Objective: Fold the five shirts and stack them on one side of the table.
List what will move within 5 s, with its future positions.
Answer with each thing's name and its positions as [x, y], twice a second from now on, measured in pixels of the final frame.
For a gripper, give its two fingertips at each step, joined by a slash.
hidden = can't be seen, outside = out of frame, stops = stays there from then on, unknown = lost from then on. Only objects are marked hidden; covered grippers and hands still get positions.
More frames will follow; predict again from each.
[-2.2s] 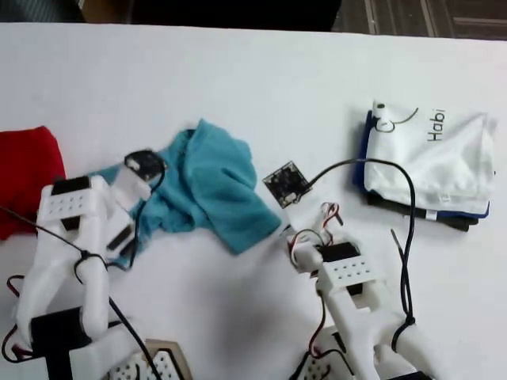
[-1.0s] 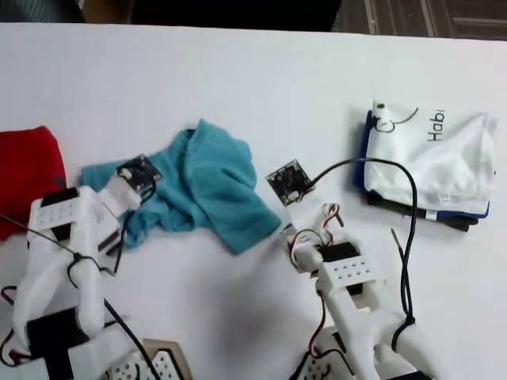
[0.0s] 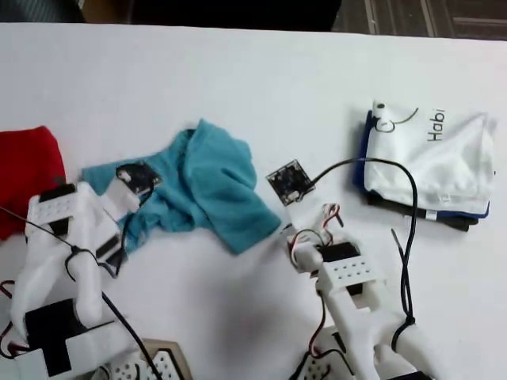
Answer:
teal shirt: [189, 192] [189, 192] [188, 189] [186, 191] [184, 188] [194, 184] [203, 193] [212, 201] [220, 208] [220, 208] [220, 203]
left gripper: [120, 264]/[95, 241] [110, 247]/[105, 242] [99, 216]/[95, 211] [86, 202]/[82, 197] [79, 189]/[74, 184] [80, 190]/[75, 185] [74, 182]/[69, 177] [68, 174]/[64, 169] [63, 168]/[59, 163] stops
right gripper: [292, 234]/[297, 230] [292, 234]/[297, 230] [251, 236]/[267, 221] [209, 243]/[228, 224] [233, 222]/[238, 218] [280, 189]/[288, 185] [303, 195]/[321, 187] [325, 200]/[355, 188] [322, 200]/[359, 184] [216, 179]/[243, 163] [238, 160]/[255, 152]

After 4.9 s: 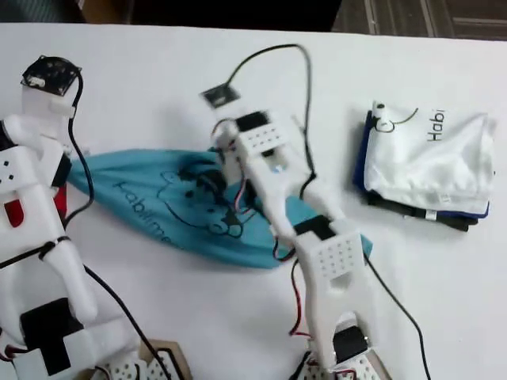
teal shirt: [220, 208] [219, 181] [220, 208] [237, 244] [258, 230] [261, 239] [265, 243] [259, 243] [251, 243] stops
left gripper: [63, 168]/[59, 163] [63, 150]/[59, 146] [66, 162]/[62, 158] [103, 244]/[98, 239] [104, 241]/[99, 237] stops
right gripper: [233, 171]/[252, 161] [260, 116]/[266, 113] [300, 164]/[306, 160] [342, 256]/[349, 253] [369, 184]/[375, 181] [384, 223]/[390, 220] [392, 225]/[402, 223] [350, 221]/[381, 212] [300, 239]/[343, 212] [298, 254]/[335, 217] [292, 208]/[329, 181]

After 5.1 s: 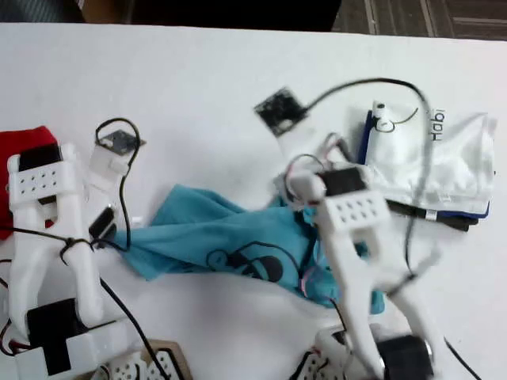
teal shirt: [254, 245] [254, 245] [254, 245] [253, 231] [242, 189] [236, 194] [235, 221] [238, 228] [242, 230] stops
left gripper: [105, 239]/[101, 234] [107, 239]/[102, 234] [111, 237]/[106, 232] [110, 224]/[105, 219] [94, 174]/[89, 169] [92, 198]/[87, 193] [99, 241]/[94, 236] [99, 244]/[95, 239] [99, 241]/[94, 236] stops
right gripper: [290, 197]/[327, 172] [276, 196]/[306, 180] [288, 204]/[299, 198] [278, 166]/[285, 163] [272, 99]/[279, 96] [297, 139]/[303, 135] [322, 223]/[330, 219] [324, 237]/[337, 230] [317, 219]/[338, 208] [314, 215]/[335, 203] [314, 217]/[330, 209]

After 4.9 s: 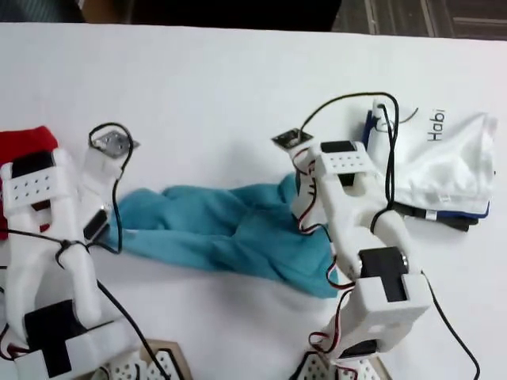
right gripper: [314, 218]/[330, 209] [314, 216]/[328, 209] [314, 214]/[325, 208] [314, 212]/[324, 207] [311, 211]/[331, 201] [311, 211]/[331, 201] [311, 211]/[331, 201] [306, 212]/[316, 207] [304, 206]/[321, 197] [305, 209]/[326, 198] [306, 214]/[317, 208]

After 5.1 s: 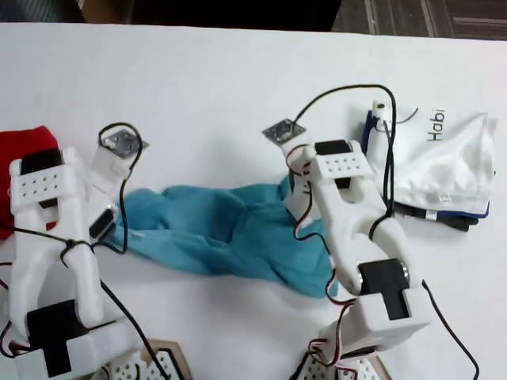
teal shirt: [244, 231] [244, 231] [245, 232] [245, 232] [245, 226] [246, 188] [249, 136] [257, 124] [279, 140] [296, 212] [270, 223]
left gripper: [107, 236]/[102, 231] [107, 236]/[102, 231] [110, 236]/[105, 231] [110, 236]/[105, 231] [107, 231]/[103, 226] [92, 192]/[87, 187] [72, 112]/[67, 108] [55, 99]/[48, 94] [38, 127]/[31, 124] [17, 165]/[9, 164] [32, 173]/[24, 171]
right gripper: [306, 215]/[314, 210] [302, 203]/[317, 195] [303, 208]/[324, 197] [303, 217]/[318, 208] [308, 197]/[314, 194] [320, 112]/[327, 109] [351, 26]/[360, 23] [395, 5]/[412, 3] [448, 23]/[470, 22] [495, 110]/[505, 108] [449, 122]/[462, 120]

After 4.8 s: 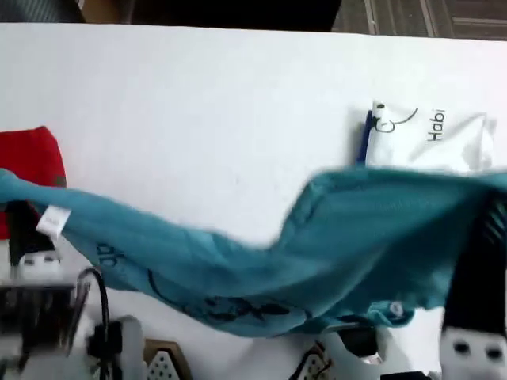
teal shirt: [281, 253] [252, 177] [242, 170] [235, 168] [237, 185] [239, 207] [240, 211] [241, 216] stops
left gripper: [16, 195]/[8, 194] [55, 141]/[49, 137] [82, 120]/[76, 115] [104, 108]/[100, 103] [112, 138]/[107, 134] [120, 190]/[115, 185] [124, 215]/[119, 210] [128, 240]/[123, 235] [133, 257]/[124, 249] [140, 263]/[121, 245] [131, 207]/[114, 193]
right gripper: [494, 195]/[505, 193] [382, 13]/[397, 11] [347, 26]/[357, 23] [319, 41]/[325, 38] [322, 73]/[328, 70] [329, 121]/[335, 118] [336, 170]/[342, 167] [343, 219]/[349, 215] [343, 249]/[355, 243] [333, 253]/[357, 240] [321, 229]/[350, 214]

